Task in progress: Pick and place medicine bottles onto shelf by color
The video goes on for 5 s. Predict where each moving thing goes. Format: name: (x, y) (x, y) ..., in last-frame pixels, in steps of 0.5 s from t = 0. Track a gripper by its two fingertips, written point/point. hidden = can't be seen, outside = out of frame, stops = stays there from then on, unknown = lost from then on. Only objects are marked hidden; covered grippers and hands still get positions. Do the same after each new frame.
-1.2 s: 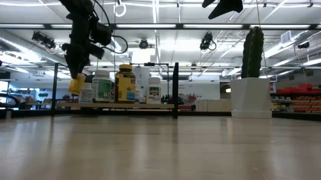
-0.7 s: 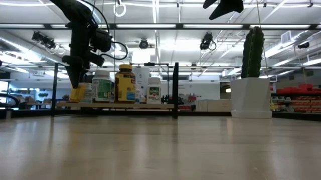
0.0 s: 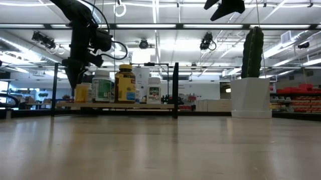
robot's left gripper: (79, 86)/(74, 89) (81, 70)/(79, 71) (106, 32)/(115, 26) (121, 3)/outside (99, 8)/(99, 8) (88, 22)/(88, 22) (87, 24)/(87, 24) (90, 36)/(90, 35) (89, 48)/(89, 47) stops
robot's right gripper: (205, 10)/(211, 20) (205, 10)/(211, 20) (210, 10)/(216, 20) (228, 16)/(229, 18) (234, 38)/(234, 38) (242, 44)/(242, 44) (240, 60)/(240, 60) (239, 60)/(239, 60) (243, 66)/(243, 67) stops

